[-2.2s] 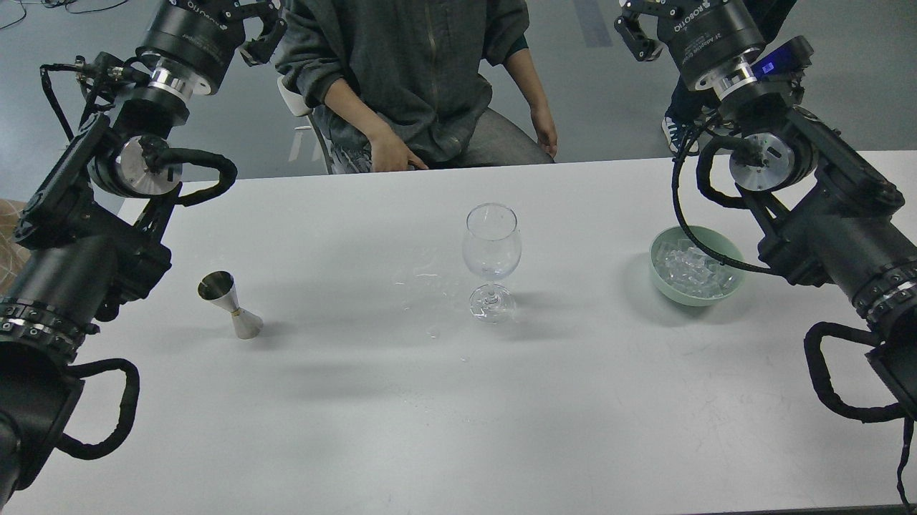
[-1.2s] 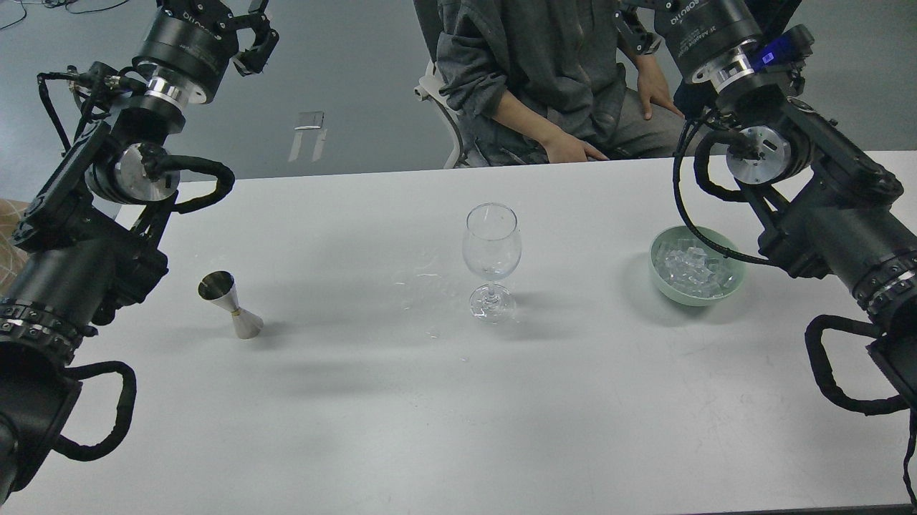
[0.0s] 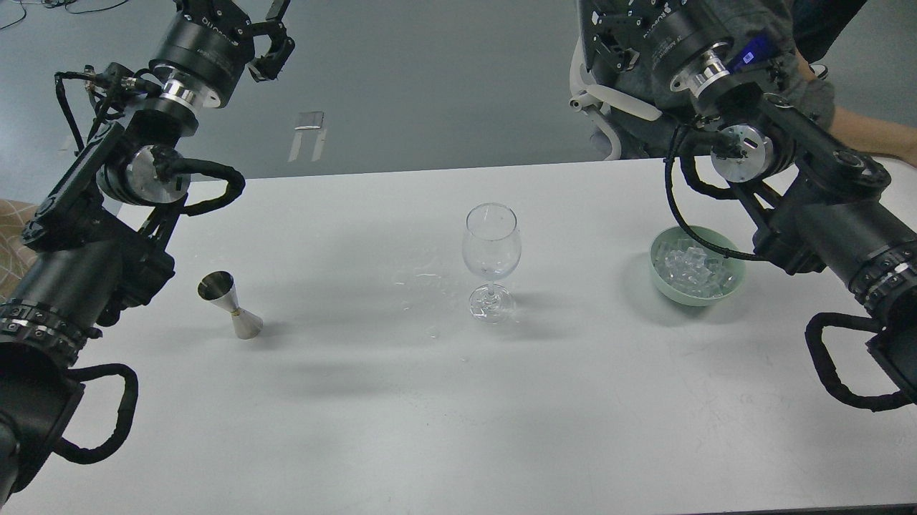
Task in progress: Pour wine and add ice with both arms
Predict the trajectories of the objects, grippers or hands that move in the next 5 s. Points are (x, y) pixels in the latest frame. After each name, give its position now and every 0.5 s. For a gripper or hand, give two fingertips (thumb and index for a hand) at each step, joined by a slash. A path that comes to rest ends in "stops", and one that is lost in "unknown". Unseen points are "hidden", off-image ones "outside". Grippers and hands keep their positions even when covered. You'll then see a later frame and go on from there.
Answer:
robot's left gripper: outside outside outside outside outside outside (143, 26)/(213, 86) (108, 157)/(182, 203) (123, 277)/(194, 306) (164, 315)/(229, 335) (195, 315)/(257, 330)
robot's right gripper: outside outside outside outside outside outside outside outside/(603, 0) outside/(606, 12) outside/(607, 23) outside/(606, 29)

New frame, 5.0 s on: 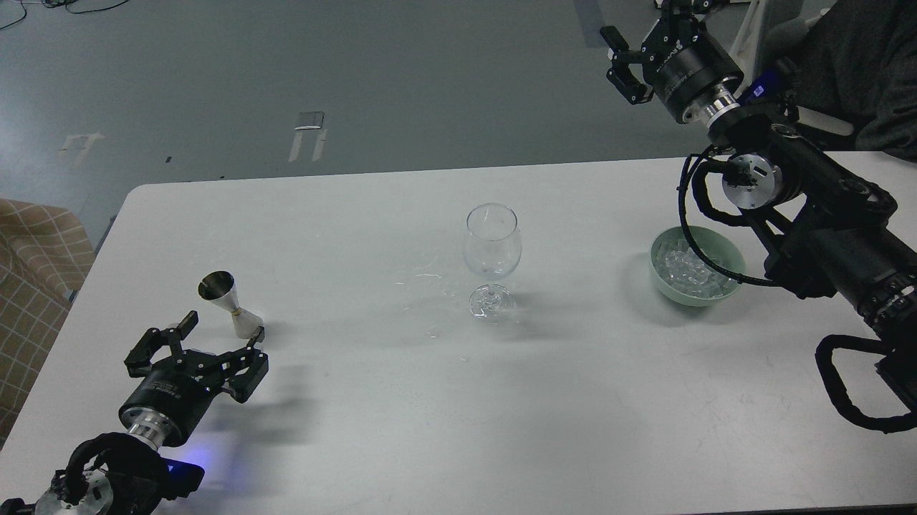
steel jigger: (231, 305) (231, 305) (232, 304) (234, 303) (238, 294) (243, 281) (257, 258) (287, 224) (325, 204) (358, 196) (399, 197)
robot's left gripper: (196, 315)/(258, 329) (199, 305)/(258, 317) (214, 295)/(270, 307) (227, 294)/(258, 301) (236, 293)/(249, 295) (242, 290)/(242, 290) (252, 254)/(252, 254) (289, 220)/(289, 220) (323, 196)/(323, 196) (380, 195)/(380, 195) (419, 195)/(419, 195)
robot's right gripper: outside/(606, 29) outside/(606, 37) outside/(606, 39) outside/(605, 41) outside/(594, 52) outside/(594, 51) outside/(601, 54) (664, 38)/(630, 97) (682, 69)/(649, 124) (683, 79)/(650, 134) (684, 80)/(651, 134)

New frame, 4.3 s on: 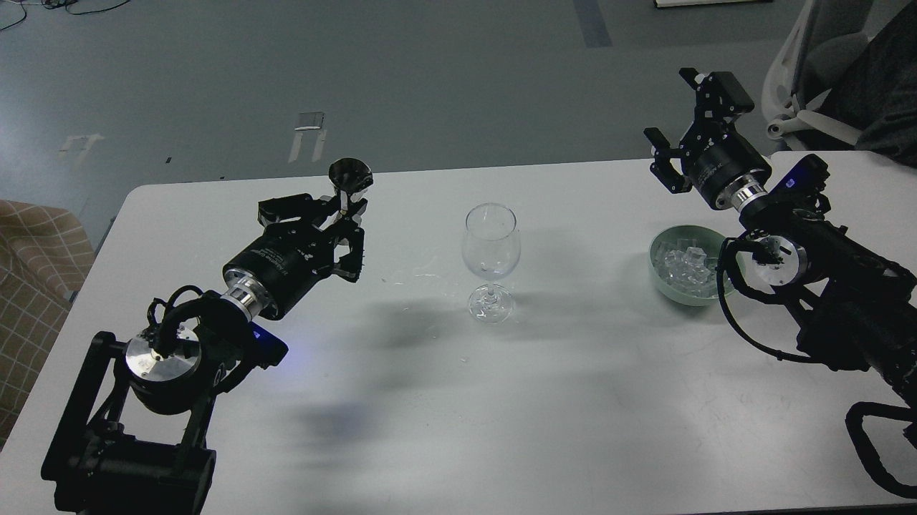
steel jigger: (345, 196) (386, 197) (427, 197) (448, 196) (445, 194) (442, 193) (438, 193) (434, 190) (432, 188) (435, 191) (437, 194)
human hand on the left: outside outside outside outside outside outside outside outside (840, 146)/(836, 159) (822, 147)/(816, 159) (813, 145)/(807, 157)
human hand on the right: outside outside outside outside outside outside outside outside (823, 141)/(836, 154) (796, 138)/(801, 153) (799, 143)/(802, 157)
robot's left gripper: (357, 196)/(357, 196) (412, 191)/(412, 191) (453, 196)/(453, 196) (458, 191)/(458, 191) (447, 182)/(447, 182) (446, 188)/(446, 188) (445, 190)/(445, 190) (436, 184)/(436, 184) (432, 180)/(432, 180) (435, 183)/(435, 183) (438, 185)/(438, 185)

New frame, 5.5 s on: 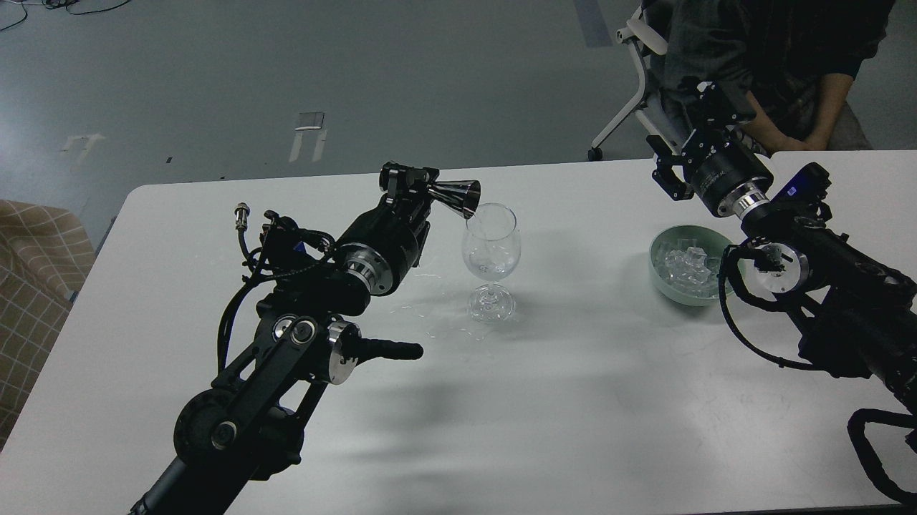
steel jigger: (433, 190) (434, 189) (407, 173) (314, 153) (270, 244) (265, 270) (247, 280) (242, 285) (229, 287) stops
robot's left gripper: (434, 177)/(434, 177) (432, 172)/(432, 172) (411, 158)/(411, 158) (308, 157)/(309, 157) (264, 238)/(268, 239) (264, 266)/(272, 269) (242, 276)/(254, 280) (233, 278)/(259, 285) (218, 278)/(263, 290) (193, 283)/(249, 299) (145, 296)/(206, 318)

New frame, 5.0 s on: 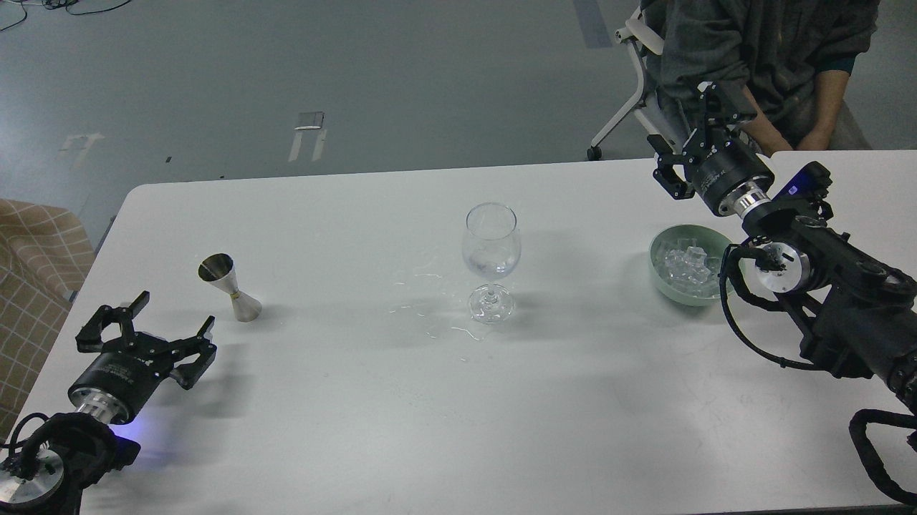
clear ice cube: (692, 257) (692, 257) (692, 257) (692, 257) (692, 257) (692, 257) (692, 257) (695, 254) (702, 209) (701, 53) (506, 143)
human hand on the left: (797, 150)/(789, 163) (822, 146)/(814, 159) outside outside outside outside outside outside outside outside outside
human hand on the right: (798, 146)/(801, 160) (822, 140)/(832, 154) outside outside outside outside outside outside outside outside outside
robot's left gripper: (144, 296)/(205, 319) (4, 240)/(82, 272) outside/(33, 132) (26, 8)/(105, 71) (44, 5)/(120, 68) outside/(120, 64) outside/(120, 64) outside/(119, 64) outside/(119, 60) outside/(126, 52) outside/(127, 52)
robot's right gripper: (687, 84)/(653, 137) (703, 61)/(673, 119) (692, 151)/(721, 172) (694, 235)/(739, 222) (685, 254)/(715, 246) (678, 261)/(704, 253) (681, 260)/(706, 253) (691, 258)/(696, 257) (713, 218)/(713, 218) (702, 39)/(702, 39) (502, 147)/(502, 147)

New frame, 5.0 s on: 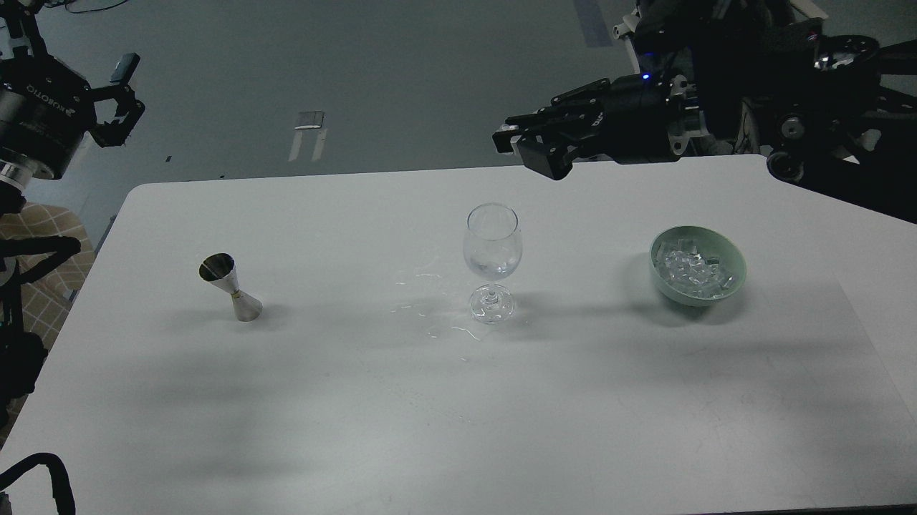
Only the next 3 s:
clear ice cube: (507, 140) (486, 200) (491, 221) (490, 255) (493, 265) stops
robot's left gripper: outside/(127, 52) outside/(145, 55) outside/(144, 51) outside/(144, 51) outside/(163, 33) outside/(231, 55) (234, 18)/(282, 76)
robot's right gripper: (506, 142)/(506, 142) (487, 198)/(487, 198) (504, 213)/(514, 198) (490, 215)/(509, 193) outside outside outside/(551, 35)

